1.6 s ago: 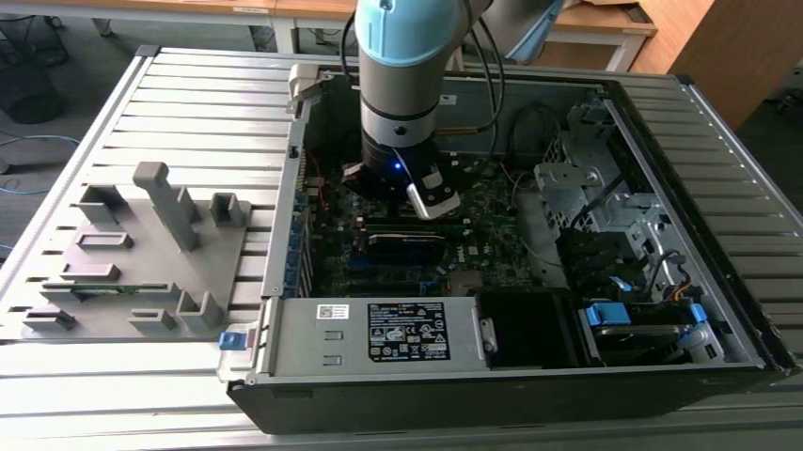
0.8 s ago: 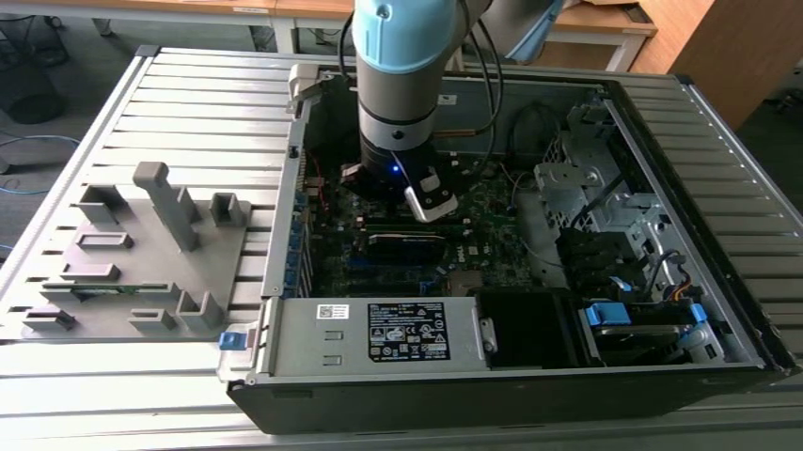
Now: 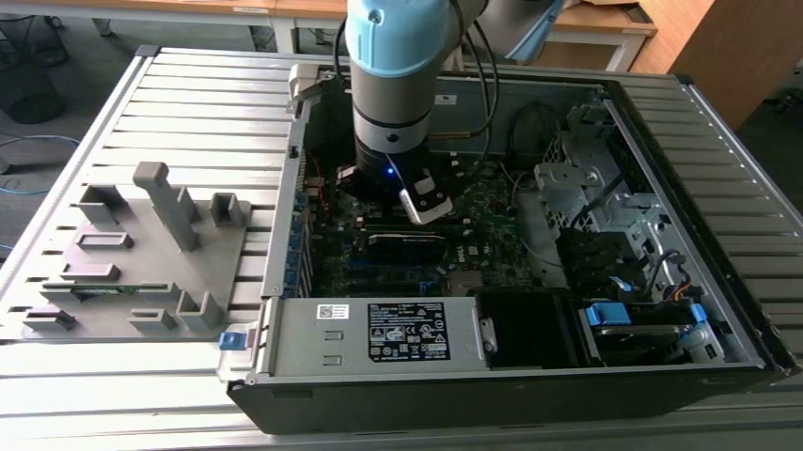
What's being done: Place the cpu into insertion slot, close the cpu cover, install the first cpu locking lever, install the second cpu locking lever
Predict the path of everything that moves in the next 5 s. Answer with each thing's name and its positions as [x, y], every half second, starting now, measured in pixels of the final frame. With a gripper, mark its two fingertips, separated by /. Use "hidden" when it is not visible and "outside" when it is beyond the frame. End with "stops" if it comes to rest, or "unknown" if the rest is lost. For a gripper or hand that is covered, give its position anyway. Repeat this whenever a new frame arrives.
gripper: [393, 214]/[393, 214] [392, 214]/[391, 214] [392, 214]/[391, 214] [392, 214]/[391, 214] [392, 211]/[391, 211] [392, 208]/[391, 208] [392, 205]/[392, 205] [393, 204]/[392, 204] [401, 204]/[400, 204] [411, 204]/[411, 204] [420, 206]/[420, 206]

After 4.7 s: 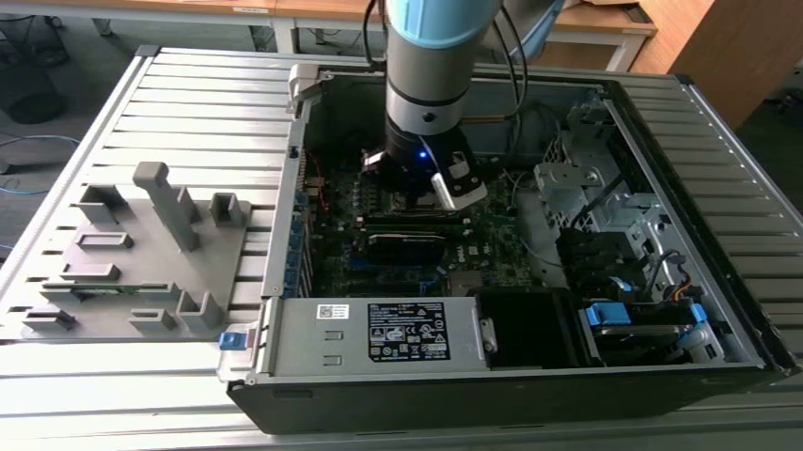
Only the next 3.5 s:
gripper: [415, 204]/[415, 204] [422, 207]/[422, 207] [423, 204]/[423, 204] [422, 198]/[422, 198] [421, 193]/[421, 193] stops

